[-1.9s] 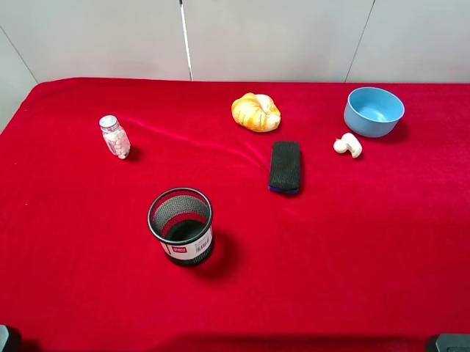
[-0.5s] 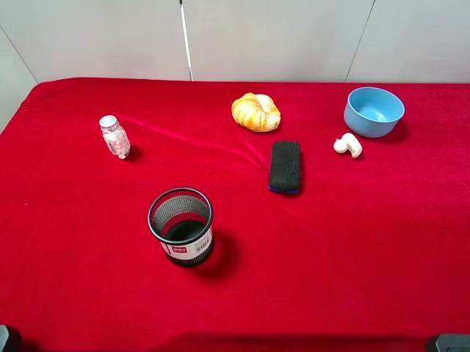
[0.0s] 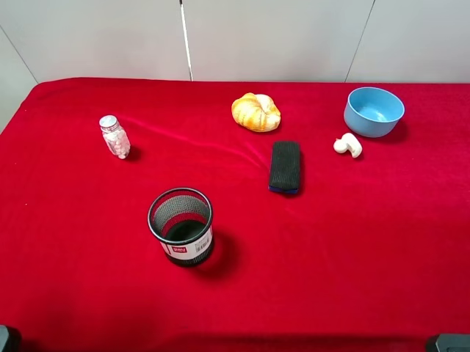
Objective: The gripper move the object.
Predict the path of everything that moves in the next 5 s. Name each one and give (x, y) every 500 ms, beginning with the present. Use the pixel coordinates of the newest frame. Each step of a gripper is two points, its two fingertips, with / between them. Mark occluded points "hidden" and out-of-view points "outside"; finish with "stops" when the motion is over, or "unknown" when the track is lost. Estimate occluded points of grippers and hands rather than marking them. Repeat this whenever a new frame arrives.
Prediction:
black robot gripper: outside outside outside (64, 103)/(10, 90) (100, 121)/(52, 109) (118, 141)/(78, 126) (132, 153)/(95, 136) (136, 162)/(105, 143) (126, 156)/(111, 146) (126, 156)/(112, 147) (121, 149)/(107, 139)

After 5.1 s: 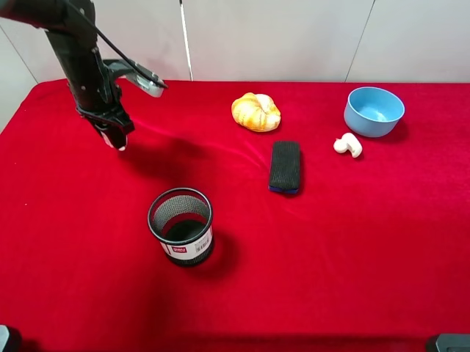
small clear pill bottle with silver cap: (111, 129) (116, 121) (142, 125) (187, 125) (228, 129) (244, 148) (246, 164) (247, 167) stops
black robot gripper: (120, 147)/(106, 137) (126, 139)/(110, 129) (151, 143)/(135, 133) (192, 145)/(179, 134) (233, 149)/(221, 138) (248, 168)/(235, 156) (250, 183)/(237, 171) (252, 188)/(236, 174) (256, 187)/(235, 168) (264, 178)/(239, 155) (272, 170)/(243, 142)

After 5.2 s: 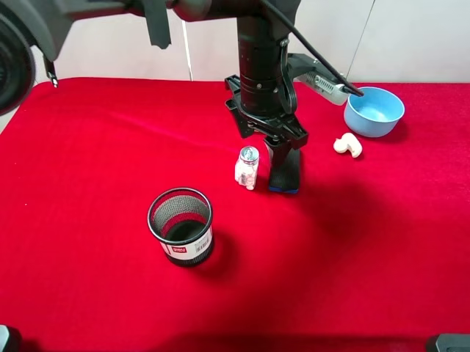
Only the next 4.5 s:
black robot gripper: (276, 166)/(245, 136) (287, 133)/(251, 102) (271, 112)/(225, 75) (252, 93)/(194, 49) outside outside outside outside outside outside

